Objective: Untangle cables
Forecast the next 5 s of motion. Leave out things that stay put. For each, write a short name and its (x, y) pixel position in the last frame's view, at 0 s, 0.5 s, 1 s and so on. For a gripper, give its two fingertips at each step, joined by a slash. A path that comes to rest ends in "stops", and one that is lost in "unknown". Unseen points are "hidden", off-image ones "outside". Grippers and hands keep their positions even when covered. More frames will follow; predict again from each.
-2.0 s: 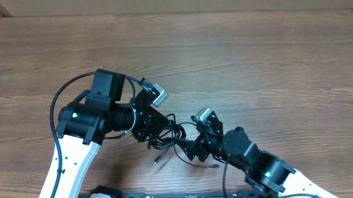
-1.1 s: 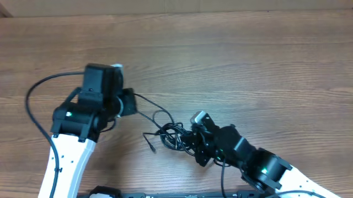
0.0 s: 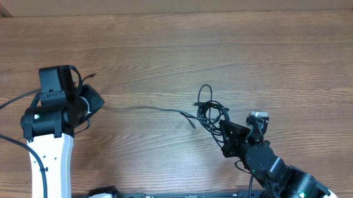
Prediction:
tangled black cables: (207, 115) (196, 127) (200, 128) (202, 128) stops
robot's left gripper: (94, 102)/(96, 101) (122, 103)/(135, 101) (167, 113)/(176, 116) (201, 137)/(214, 138) (204, 148)/(205, 148) (182, 131)/(182, 131) (172, 122)/(173, 122) (159, 120)/(159, 120) (153, 123)/(153, 123) (161, 116)/(161, 116) (173, 121)/(182, 120)
robot's right gripper: (224, 122)/(225, 122) (204, 123)/(229, 123) (225, 126)/(251, 130) (235, 134)/(261, 144) (237, 137)/(262, 150) (235, 140)/(259, 152) (235, 140)/(259, 152) (235, 140)/(259, 152) (233, 133)/(255, 146) (219, 133)/(233, 141) (225, 138)/(249, 151)

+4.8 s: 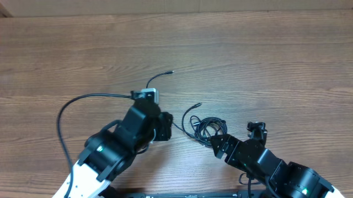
tangled black cables: (202, 127) (202, 125) (203, 124) (203, 123) (203, 123) (203, 123) (202, 120) (193, 117) (182, 121) (176, 124) (177, 122)
robot's left gripper: (159, 118)/(171, 117) (201, 129)/(209, 129) (205, 141)/(205, 141) (178, 115)/(181, 115) (175, 120)/(182, 120) (161, 124)/(170, 123) (145, 124)/(155, 122) (158, 119)/(161, 119) (173, 122)/(178, 123) (169, 118)/(172, 118) (156, 105)/(156, 105)
robot's right gripper: (215, 139)/(235, 149) (238, 136)/(264, 149) (239, 137)/(264, 151) (225, 135)/(248, 149) (219, 118)/(236, 122) (224, 118)/(228, 119) (224, 126)/(227, 127) (208, 121)/(208, 121) (195, 120)/(195, 120) (178, 125)/(178, 125) (185, 131)/(185, 131)

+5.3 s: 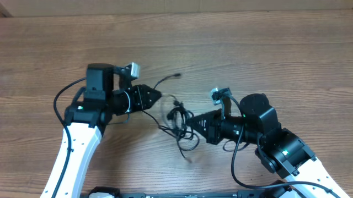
tangled black cables: (178, 121) (188, 117) (191, 131) (191, 131) (191, 131) (196, 124) (205, 107) (195, 95) (186, 105) (199, 108) (215, 106)
robot's left gripper: (156, 96)/(161, 95) (168, 114)/(176, 113) (164, 122)/(176, 113) (174, 133)/(190, 127) (203, 153)/(212, 146) (210, 150)/(214, 147) (213, 125)/(213, 125) (192, 114)/(192, 114) (187, 127)/(187, 127) (165, 109)/(165, 109) (120, 97)/(121, 97)
robot's right gripper: (189, 120)/(189, 120) (193, 100)/(193, 100) (206, 96)/(207, 96) (234, 118)/(252, 126) (263, 119)/(287, 137) (265, 124)/(290, 143) (262, 128)/(287, 147) (228, 119)/(250, 128) (199, 115)/(212, 113) (211, 122)/(211, 122) (235, 120)/(235, 120)

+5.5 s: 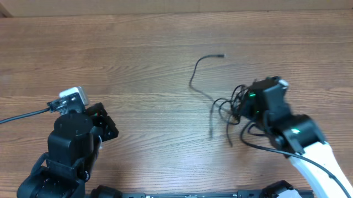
tangled black cables: (232, 103) (211, 106) (210, 106) (203, 106) (163, 98) (134, 88) (152, 96) (158, 109) (164, 112) (171, 113) (191, 113)
robot's left gripper: (101, 105)/(101, 105) (129, 101)/(149, 98) (183, 113)/(200, 112) (207, 127)/(207, 127) (146, 102)/(146, 102) (137, 95)/(137, 95) (153, 100)/(153, 100) (156, 117)/(157, 117) (163, 123)/(163, 123) (161, 107)/(161, 107) (133, 87)/(133, 87)
robot's right gripper: (249, 102)/(249, 102) (224, 103)/(224, 103) (221, 103)/(221, 103) (221, 105)/(221, 105) (245, 119)/(245, 119) (209, 102)/(218, 105) (180, 109)/(187, 109) (178, 104)/(186, 101) (178, 107)/(185, 103) (186, 119)/(186, 119) (229, 128)/(229, 128)

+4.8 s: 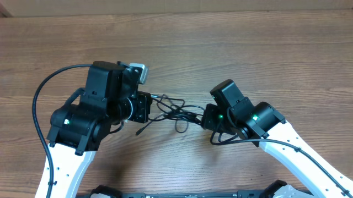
tangled black cables: (175, 113) (215, 113) (210, 108) (199, 110) (201, 109) (202, 110) (201, 110) (198, 111) (164, 109) (105, 107) (133, 107)
robot's left gripper: (148, 99)/(149, 99) (118, 79)/(119, 78) (110, 85)/(111, 85) (122, 93)/(148, 87) (154, 101)/(172, 106) (169, 125)/(178, 127) (171, 127)/(171, 127) (179, 128)/(180, 128) (140, 107)/(141, 107) (117, 97)/(117, 97) (146, 96)/(146, 96)
robot's right gripper: (209, 121)/(209, 121) (243, 126)/(243, 126) (223, 110)/(223, 110) (195, 103)/(195, 103) (204, 97)/(204, 97) (203, 98)/(203, 98) (203, 99)/(203, 99) (202, 100)/(202, 100) (241, 119)/(241, 119) (214, 100)/(219, 103) (187, 119)/(193, 120)

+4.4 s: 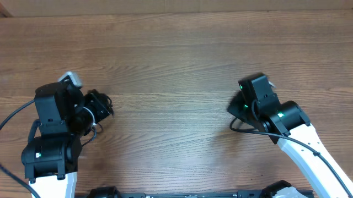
tangled black cables: (99, 107) (127, 107) (152, 108) (163, 113) (170, 110) (182, 106) (194, 103) (196, 104) (200, 105) (207, 104) (209, 103)
robot's left gripper: (107, 97)/(107, 97) (142, 94)/(142, 94) (152, 104)/(152, 104) (168, 114)/(168, 114) (171, 102)/(171, 102) (106, 67)/(106, 67) (111, 80)/(112, 80) (152, 97)/(157, 98) (161, 107)/(170, 107) (170, 114)/(185, 112) (188, 116)/(206, 116)
robot's right gripper: (231, 104)/(234, 105) (190, 116)/(196, 117) (188, 113)/(195, 113) (189, 112)/(193, 111) (193, 119)/(193, 119) (241, 109)/(241, 109) (218, 108)/(218, 108) (202, 98)/(202, 98) (225, 101)/(245, 110) (233, 111)/(256, 126) (206, 113)/(222, 121)

